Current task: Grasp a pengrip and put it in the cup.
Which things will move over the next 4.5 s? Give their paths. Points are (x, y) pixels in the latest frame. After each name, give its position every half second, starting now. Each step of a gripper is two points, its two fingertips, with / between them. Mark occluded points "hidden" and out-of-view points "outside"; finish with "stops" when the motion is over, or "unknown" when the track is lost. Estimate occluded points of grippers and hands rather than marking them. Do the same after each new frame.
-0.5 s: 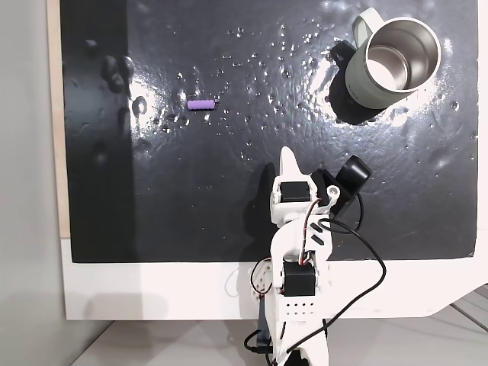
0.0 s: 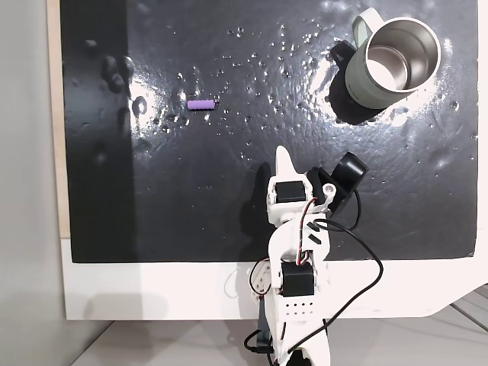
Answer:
purple pen grip: (201, 104) (201, 104) (201, 104) hidden hidden hidden hidden hidden hidden (384, 77)
gripper: (287, 150)/(287, 150) (265, 160)/(265, 160) (238, 140)/(238, 140) (226, 99)/(228, 72) (222, 97)/(226, 66) (211, 110)/(211, 82) (204, 110)/(204, 99) (196, 96)/(196, 94) (219, 76)/(219, 75) (363, 78)/(364, 77)

